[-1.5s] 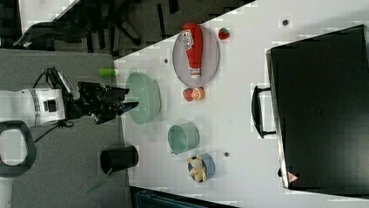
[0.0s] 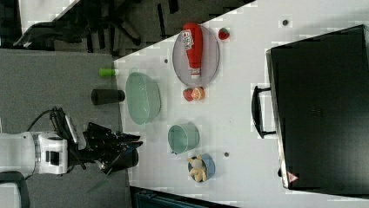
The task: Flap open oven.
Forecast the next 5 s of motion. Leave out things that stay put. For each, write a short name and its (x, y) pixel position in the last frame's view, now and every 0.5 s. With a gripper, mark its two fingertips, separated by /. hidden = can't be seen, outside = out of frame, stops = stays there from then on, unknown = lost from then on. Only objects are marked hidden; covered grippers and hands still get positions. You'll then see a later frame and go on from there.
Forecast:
oven door with black handle: (270, 111) (270, 111) (270, 111) (270, 111) (270, 111) (270, 111) (268, 111) (264, 111) (260, 110) stops
black robot gripper: (140, 137)/(142, 143) (165, 129)/(169, 134) (195, 125)/(199, 129) (227, 124)/(230, 126) (259, 122)/(261, 123) (270, 119)/(273, 119) (266, 117)/(269, 117) (258, 114)/(260, 114) (246, 112)/(248, 112) stops

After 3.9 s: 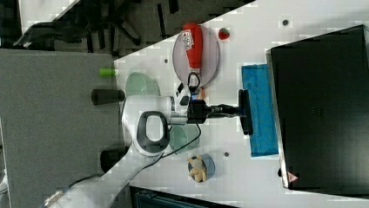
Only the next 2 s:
black robot gripper: (246, 111)/(248, 112) (246, 112)/(248, 112) (245, 112)/(248, 113) (234, 108)/(237, 108) (215, 101)/(219, 100)

